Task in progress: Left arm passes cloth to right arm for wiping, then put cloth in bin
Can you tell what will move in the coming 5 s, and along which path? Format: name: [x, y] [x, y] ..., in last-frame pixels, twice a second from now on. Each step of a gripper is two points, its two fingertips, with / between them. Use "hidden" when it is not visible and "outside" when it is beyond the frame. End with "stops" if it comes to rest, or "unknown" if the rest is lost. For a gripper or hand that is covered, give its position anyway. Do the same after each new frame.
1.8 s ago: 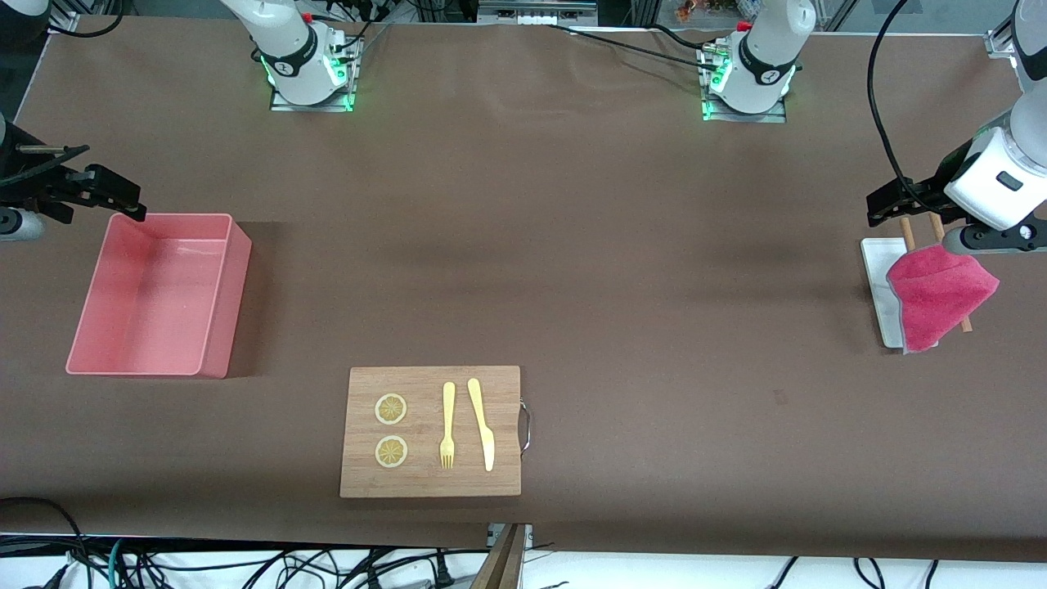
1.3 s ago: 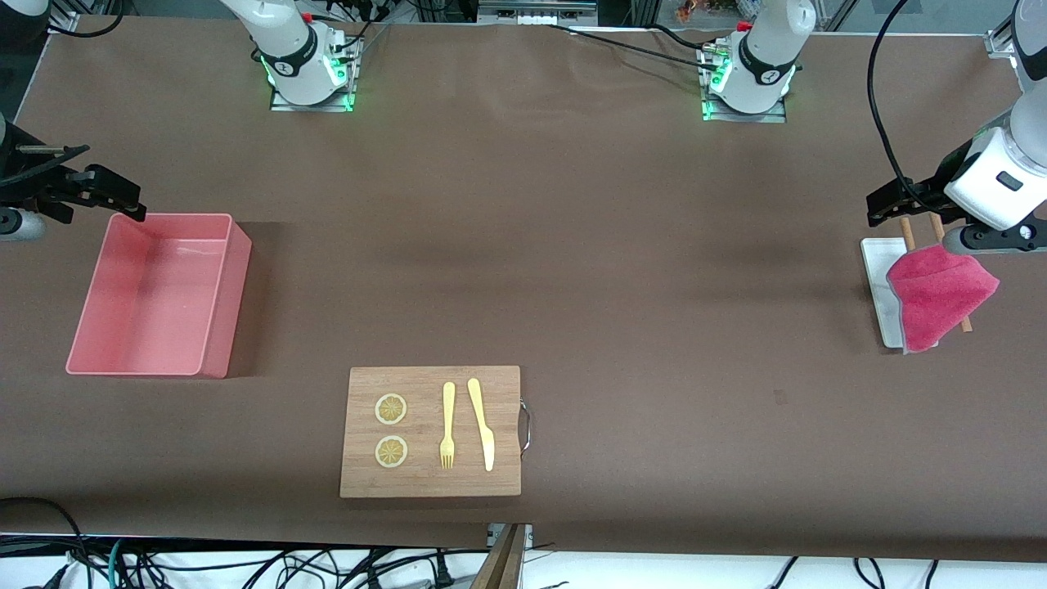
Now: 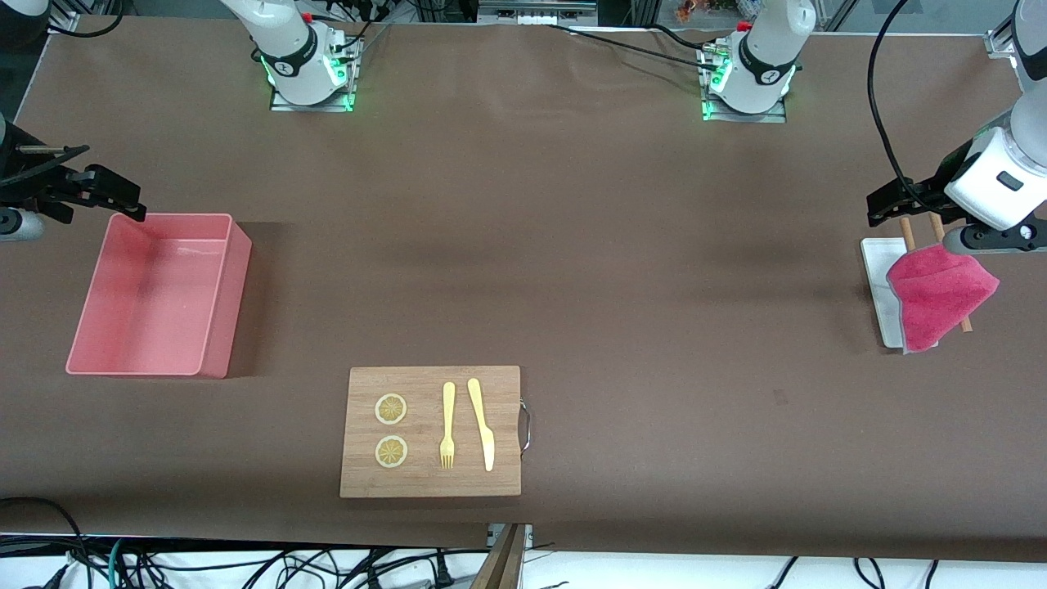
pink cloth: [937, 293] [937, 293] [937, 293] [937, 293] [937, 293] [937, 293] [937, 293] [936, 293] [934, 294] [922, 306] [847, 319]
robot's left gripper: [872, 220]/[939, 217] [878, 220]/[945, 216] [890, 233]/[959, 228] [885, 238]/[952, 234] [927, 292]/[984, 296] [957, 314]/[1006, 336] [968, 280]/[1009, 305] [954, 272]/[987, 295] [966, 285]/[972, 289] [966, 292]/[968, 293] [876, 310]/[878, 312]
robot's right gripper: [73, 217]/[140, 215] [73, 217]/[140, 215] [73, 217]/[140, 215] [73, 217]/[139, 215] [72, 217]/[138, 215] [71, 217]/[138, 215] [71, 217]/[138, 215] [71, 217]/[138, 215] [71, 217]/[138, 215] [81, 223]/[146, 222] [106, 238]/[167, 236]

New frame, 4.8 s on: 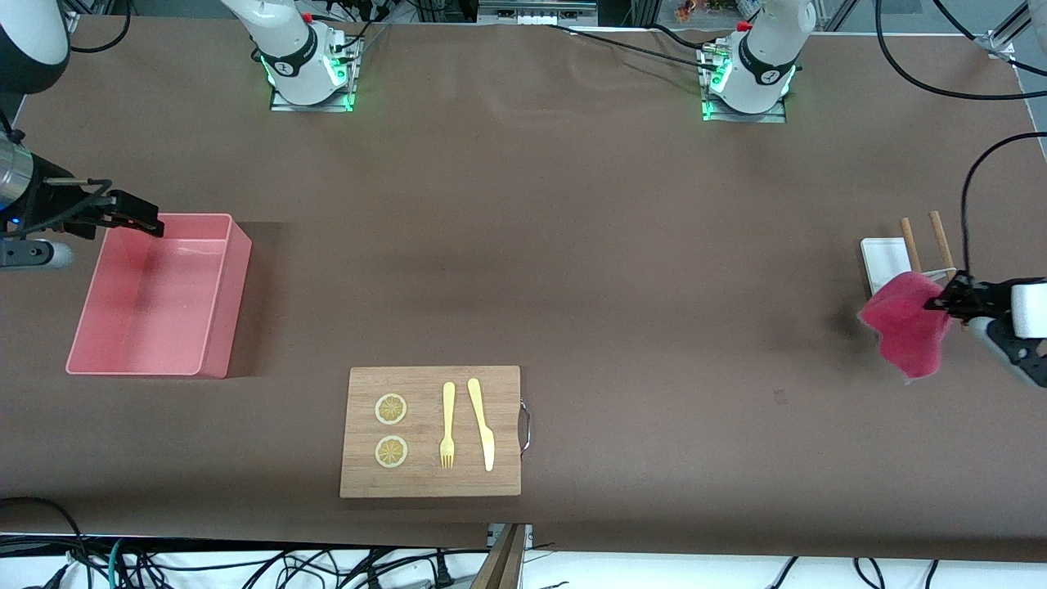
pink cloth: [906, 322] [747, 313] [586, 278] [486, 249] [431, 258] [419, 267] [421, 266] [423, 263] [427, 262] stops
robot's left gripper: [927, 305]/[928, 307] [754, 296]/[755, 297] [583, 257]/[585, 257] [481, 236]/[482, 236] [429, 242]/[431, 242] [418, 258]/[419, 258] [422, 263]/[423, 263] [425, 266]/[427, 266] [427, 268]/[429, 268] [423, 270]/[434, 265] [422, 275]/[442, 266]
robot's right gripper: [96, 233]/[159, 231] [126, 242]/[184, 242] [224, 280]/[262, 297] [333, 298]/[360, 330] [370, 293]/[394, 330] [392, 267]/[419, 304] [370, 249]/[399, 286] [375, 242]/[404, 278] [392, 244]/[411, 269] [412, 252]/[412, 252] [412, 252]/[412, 252]

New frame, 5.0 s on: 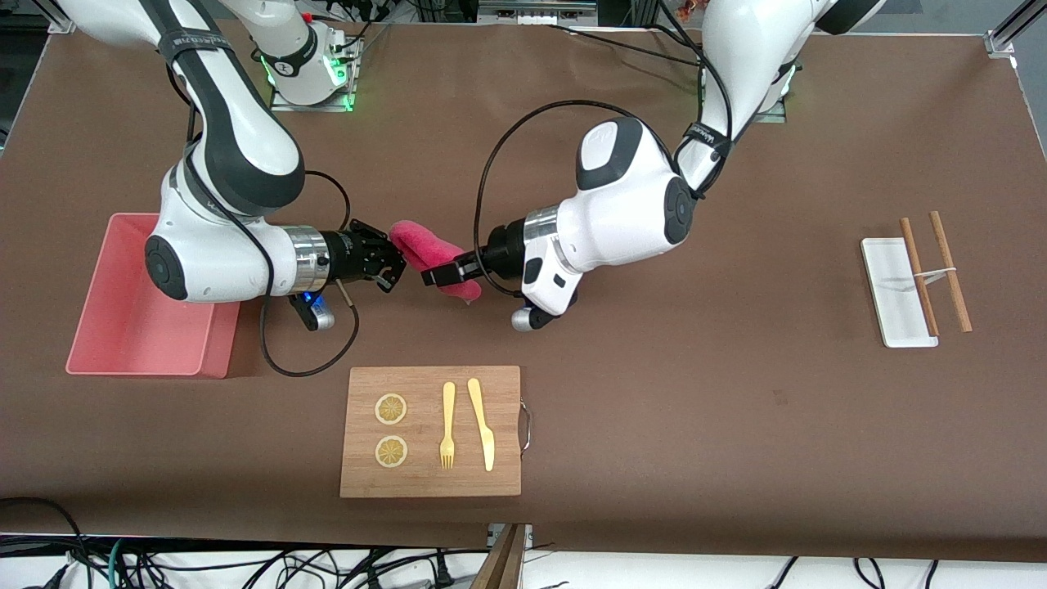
pink cloth: [432, 259] [409, 265] [455, 271] [473, 276] [454, 282] [378, 286] [320, 288] [324, 288] [384, 294] [434, 298] [425, 301]
robot's left gripper: [423, 276]/[445, 266] [513, 308]/[552, 288] [639, 292]/[690, 285] [743, 215]/[805, 215] [858, 181]/[922, 181] [842, 210]/[904, 212] [834, 214]/[898, 220] [837, 216]/[902, 221] [832, 216]/[897, 222] [842, 223]/[905, 228] [872, 234]/[937, 235]
robot's right gripper: [412, 252]/[412, 252] [412, 251]/[413, 252] [433, 246]/[434, 247] [458, 261]/[458, 261] [429, 275]/[430, 276] [341, 289]/[342, 289] [275, 292]/[276, 292] [306, 303]/[306, 303] [388, 301]/[388, 301] [456, 297]/[457, 297] [415, 307]/[416, 307]

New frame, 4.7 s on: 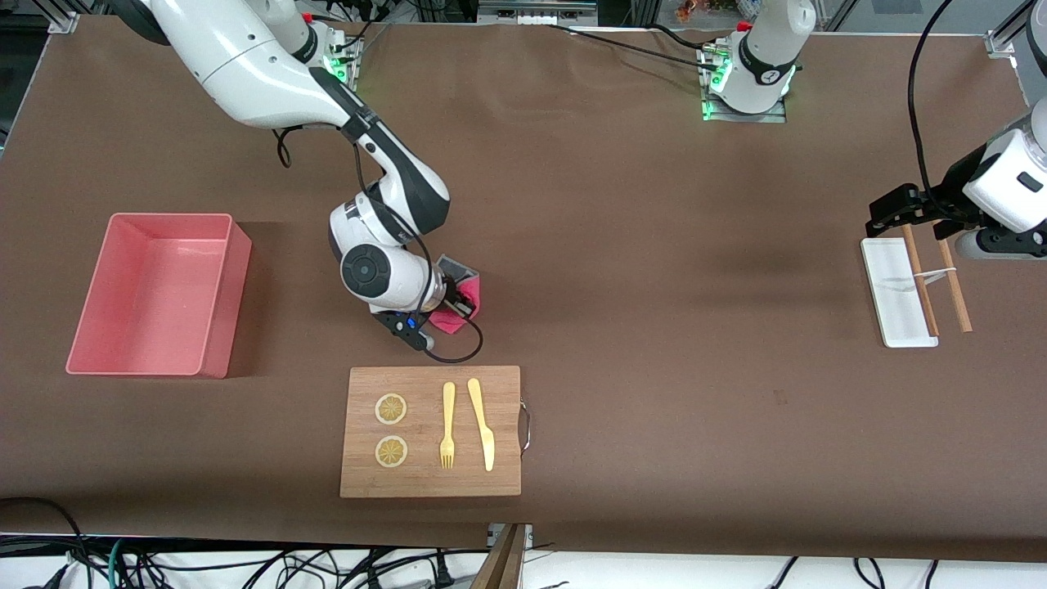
pink cloth: [453, 299] [399, 303] [318, 309] [233, 275] [164, 267] [145, 276] [174, 311] [180, 317] stops
robot's left gripper: [870, 231]/[933, 233] [873, 236]/[938, 237] [864, 257]/[926, 257] [905, 260]/[970, 257] [938, 257]/[1004, 252] [932, 257]/[998, 252] [927, 256]/[993, 252] [927, 256]/[992, 252] [926, 256]/[992, 252] [921, 258]/[986, 254] [919, 258]/[984, 254]
robot's right gripper: [459, 298]/[460, 299] [360, 315]/[361, 316] [273, 311]/[273, 312] [176, 249]/[176, 249] [61, 222]/[62, 222] [89, 259]/[90, 259] [137, 302]/[140, 301] [102, 299]/[140, 295] [38, 253]/[99, 241] [36, 210]/[102, 200] [68, 203]/[132, 201]

